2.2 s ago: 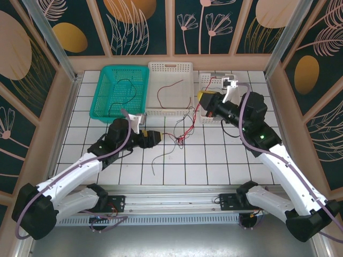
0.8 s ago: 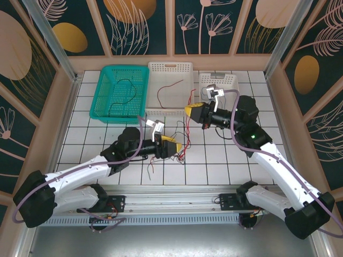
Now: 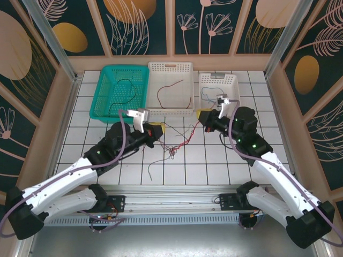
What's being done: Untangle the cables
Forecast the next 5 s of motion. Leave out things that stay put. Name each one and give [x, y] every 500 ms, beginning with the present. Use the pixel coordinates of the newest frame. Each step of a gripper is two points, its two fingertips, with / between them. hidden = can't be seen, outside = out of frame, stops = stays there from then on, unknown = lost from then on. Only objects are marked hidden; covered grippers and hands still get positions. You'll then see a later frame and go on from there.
black cable: [174, 136] [167, 123] [162, 113] [157, 103] [154, 101] [150, 107] [144, 121] [138, 134] stops
black cable: [167, 154] [164, 144] [179, 134] [193, 123] [199, 120] [194, 124] [171, 131] [147, 139] stops
red cable: [183, 138] [192, 130] [199, 124] [206, 119] [209, 120] [203, 124] [176, 130] [149, 136] [157, 137] stops
red cable: [190, 134] [197, 133] [204, 128] [212, 123] [214, 123] [209, 126] [183, 131] [158, 137] [163, 137] stops
robot's left gripper: [164, 125]/[164, 125] [140, 100]/[140, 100] [123, 83]/[123, 83] [106, 78]/[106, 78] [104, 80]/[104, 80] [107, 87]/[107, 87] [130, 100]/[130, 100] [133, 99]/[133, 99] stops
robot's right gripper: [198, 111]/[198, 111] [215, 117]/[215, 117] [229, 124]/[229, 124] [243, 130]/[243, 130] [250, 135]/[250, 135] [244, 134]/[245, 136] [210, 125]/[217, 128] [160, 148]/[166, 145] [139, 150]/[144, 146] [137, 156]/[141, 153] [135, 152]/[137, 151]

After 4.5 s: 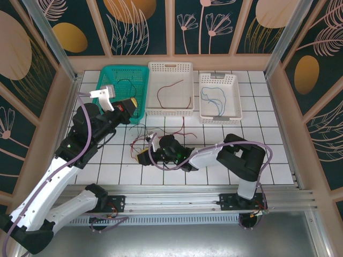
black cable: [139, 134] [139, 134] [148, 133] [163, 119] [156, 138] [146, 141] [136, 144] [126, 147] [129, 145] [139, 130] [147, 120]
black cable: [150, 139] [150, 139] [167, 135] [185, 126] [181, 139] [173, 135] [165, 132] [156, 129] [157, 126] [170, 117] [179, 117]
red cable: [157, 137] [157, 136] [178, 132] [195, 125] [179, 135] [170, 136] [160, 137] [151, 138] [160, 133] [184, 117] [201, 113]
red cable: [163, 137] [163, 137] [185, 131] [198, 126] [187, 134] [178, 135] [170, 137] [161, 138] [169, 135] [191, 121] [207, 119]
robot's left gripper: [134, 99]/[134, 99] [134, 99]/[134, 99] [123, 99]/[123, 99] [116, 103]/[116, 103] [125, 103]/[125, 103] [133, 111]/[133, 111] [134, 113]/[134, 113] [134, 115]/[134, 115] [133, 115]/[133, 115] [123, 120]/[123, 120] [108, 116]/[108, 116]
robot's right gripper: [137, 156]/[141, 153] [135, 152]/[137, 151] [164, 144]/[164, 144] [195, 130]/[195, 130] [189, 141]/[193, 138] [184, 139]/[189, 139] [169, 141]/[175, 139] [168, 140]/[175, 139] [172, 142]/[172, 142] [203, 124]/[203, 124] [228, 123]/[228, 123]

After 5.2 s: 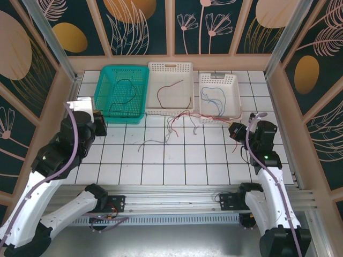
black cable: [147, 122] [147, 123] [139, 119] [132, 117] [126, 118] [134, 124] [141, 131] [147, 135] [152, 135] [155, 136] [157, 138]
black cable: [177, 121] [184, 122] [187, 128] [191, 134] [196, 141] [190, 143] [185, 145] [182, 146] stops
red cable: [205, 117] [208, 116] [213, 119] [216, 121] [216, 122] [203, 125] [189, 127] [184, 125] [190, 115] stops
red cable: [211, 123] [214, 123] [219, 125] [222, 128] [222, 130] [210, 131] [197, 132] [192, 130] [198, 122] [200, 120] [201, 121]
robot's left gripper: [96, 112]/[96, 112] [75, 109]/[75, 109] [64, 109]/[64, 109] [37, 106]/[37, 106] [31, 102]/[31, 102] [60, 92]/[60, 92] [127, 115]/[127, 115] [143, 127]/[143, 127] [143, 134]/[143, 134] [146, 138]/[147, 138] [152, 138]/[156, 138]
robot's right gripper: [231, 125]/[231, 125] [235, 128]/[235, 128] [243, 130]/[243, 130] [244, 132]/[244, 132] [238, 135]/[238, 135] [221, 138]/[221, 139] [210, 136]/[210, 136] [205, 133]/[205, 133] [213, 126]/[213, 126] [218, 125]/[218, 125] [218, 126]/[218, 127]

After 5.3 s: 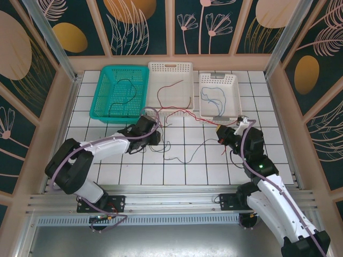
black cable: [159, 140] [159, 140] [159, 141] [160, 142] [160, 141] [152, 123] [135, 86] [105, 77] [115, 86] [119, 96] [123, 102]
red cable: [192, 116] [192, 116] [192, 116] [193, 117] [193, 116] [195, 113] [196, 110] [195, 109] [194, 110] [196, 106] [199, 99]
red cable: [201, 122] [201, 122] [202, 122] [202, 123] [202, 122] [204, 120] [205, 117] [204, 116] [203, 116] [206, 113] [209, 108]
robot's left gripper: [153, 136]/[158, 137] [154, 139]/[159, 139] [155, 141]/[155, 141] [157, 140]/[157, 140] [158, 144]/[158, 144] [144, 97]/[144, 97] [111, 31]/[111, 31] [97, 27]/[97, 27] [99, 30]/[99, 30] [116, 64]/[116, 64] [120, 80]/[120, 80]
robot's right gripper: [218, 126]/[219, 126] [219, 125]/[219, 126] [220, 126]/[220, 126] [220, 127]/[220, 127] [220, 127]/[221, 127] [222, 125]/[222, 125] [223, 123]/[223, 123] [223, 121]/[223, 121] [222, 121]/[222, 121] [226, 116]/[226, 116] [227, 109]/[227, 109]

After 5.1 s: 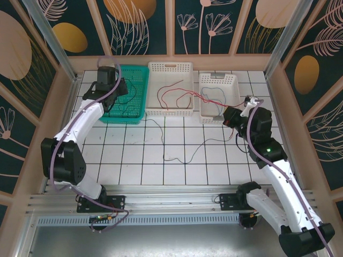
red cable: [199, 98] [194, 101] [193, 103] [189, 108] [180, 120] [181, 118] [179, 120] [173, 125] [158, 121] [150, 122] [153, 124]
red cable: [210, 107] [204, 108] [203, 109] [199, 114] [190, 123] [188, 121] [187, 123] [181, 128] [166, 124] [158, 125] [160, 129]
robot's left gripper: [120, 84]/[120, 84] [124, 95]/[124, 95] [120, 96]/[127, 94] [122, 92]/[133, 88] [144, 121]/[153, 118] [146, 125]/[153, 124] [149, 126]/[149, 126] [137, 117]/[138, 117] [127, 113]/[127, 113] [126, 111]/[126, 111] [131, 112]/[131, 112]
robot's right gripper: [227, 108]/[227, 108] [221, 110]/[221, 110] [221, 110]/[221, 110] [217, 114]/[217, 114] [206, 120]/[207, 120] [205, 121]/[205, 121] [204, 122]/[205, 122] [200, 130]/[200, 130] [197, 131]/[199, 131] [194, 140]/[199, 139] [182, 143]/[187, 142]

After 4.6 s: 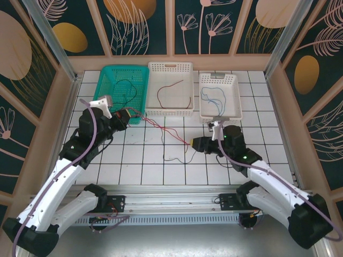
red cable: [154, 125] [152, 124] [150, 123] [152, 123] [156, 118] [157, 107] [157, 94] [165, 89] [176, 89] [180, 93] [180, 95]
red cable: [162, 130] [160, 128] [157, 127] [162, 131] [175, 143] [179, 146] stops
robot's left gripper: [127, 111]/[127, 111] [132, 113]/[132, 113] [132, 114]/[132, 113] [132, 114]/[132, 113] [131, 113]/[131, 113] [126, 105]/[126, 105] [127, 72]/[127, 72] [138, 59]/[138, 59] [150, 68]/[151, 68] [163, 79]/[163, 79] [165, 91]/[165, 91]
robot's right gripper: [191, 141]/[196, 141] [179, 143]/[184, 142] [176, 140]/[181, 138] [174, 140]/[180, 138] [174, 142]/[180, 139] [190, 135]/[197, 135] [197, 134]/[204, 133] [198, 136]/[207, 135] [197, 135]/[211, 133] [199, 133]/[213, 131] [199, 134]/[214, 132]

